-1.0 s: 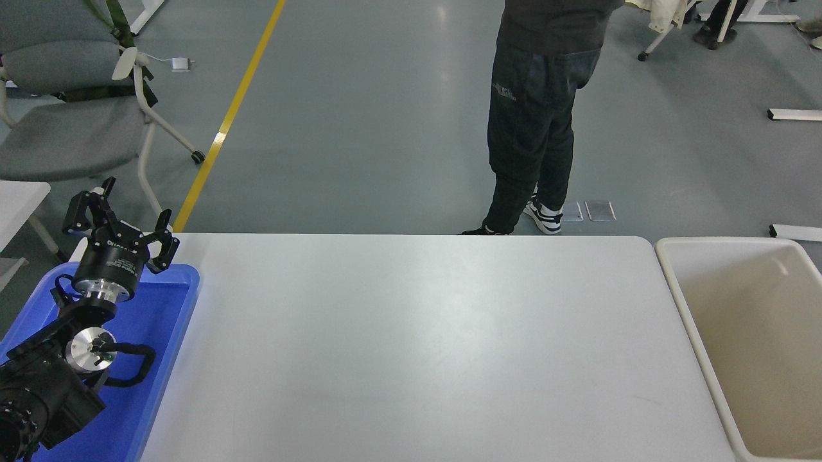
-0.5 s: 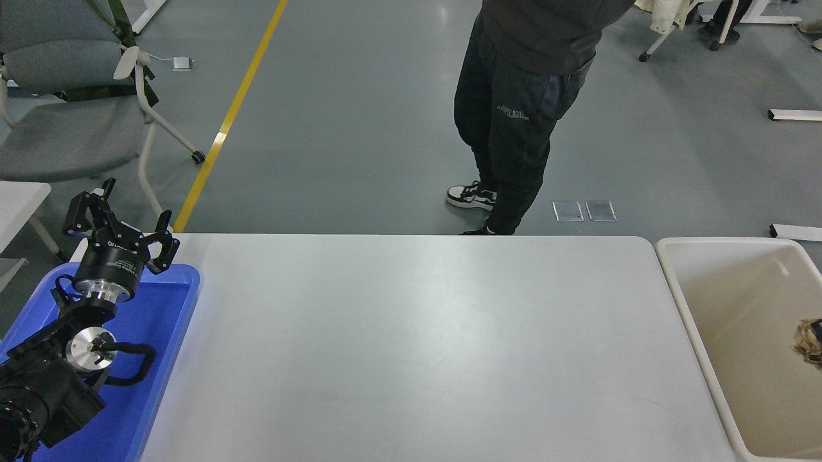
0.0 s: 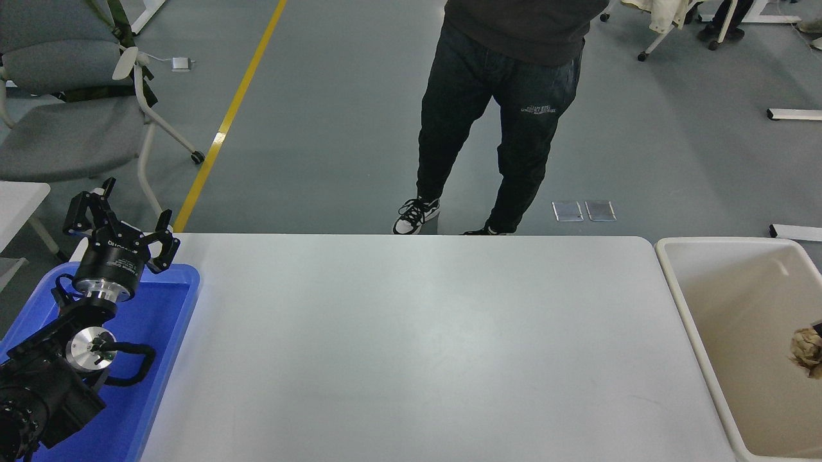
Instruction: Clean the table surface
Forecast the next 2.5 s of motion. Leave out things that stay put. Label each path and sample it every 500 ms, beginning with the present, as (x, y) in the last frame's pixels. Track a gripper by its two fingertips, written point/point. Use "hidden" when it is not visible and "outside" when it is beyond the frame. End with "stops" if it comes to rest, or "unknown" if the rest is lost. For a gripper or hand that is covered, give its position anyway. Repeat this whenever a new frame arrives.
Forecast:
right gripper: (813, 338)/(819, 326) (811, 315)/(821, 297) (815, 309)/(821, 280) (806, 309)/(821, 273) (748, 277)/(791, 237) (674, 244)/(721, 205)

